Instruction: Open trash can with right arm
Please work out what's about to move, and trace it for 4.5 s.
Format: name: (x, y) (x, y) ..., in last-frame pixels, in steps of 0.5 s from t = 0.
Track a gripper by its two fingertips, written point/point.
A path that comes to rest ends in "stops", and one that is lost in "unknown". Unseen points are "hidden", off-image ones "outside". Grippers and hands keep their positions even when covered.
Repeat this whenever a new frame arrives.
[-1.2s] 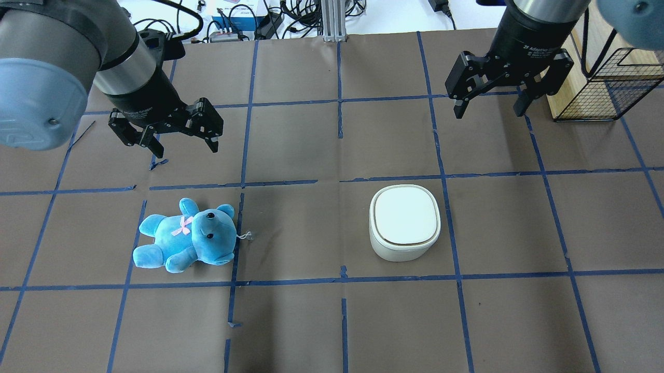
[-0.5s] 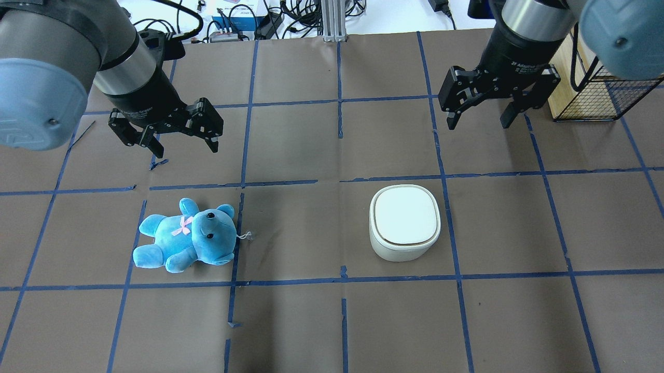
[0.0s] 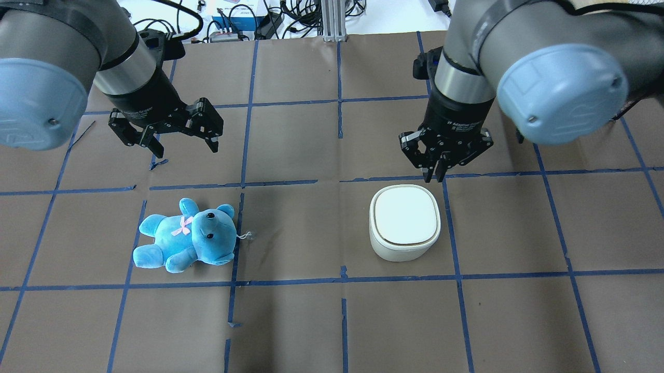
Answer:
robot's right gripper: (428, 177)/(441, 176) (410, 201)/(413, 201) (409, 208)/(409, 208) (408, 212)/(408, 212) (406, 213)/(406, 213) (406, 214)/(406, 214) (406, 215)/(406, 215) (405, 206)/(409, 205) (404, 153)/(446, 153) (439, 122)/(492, 125)

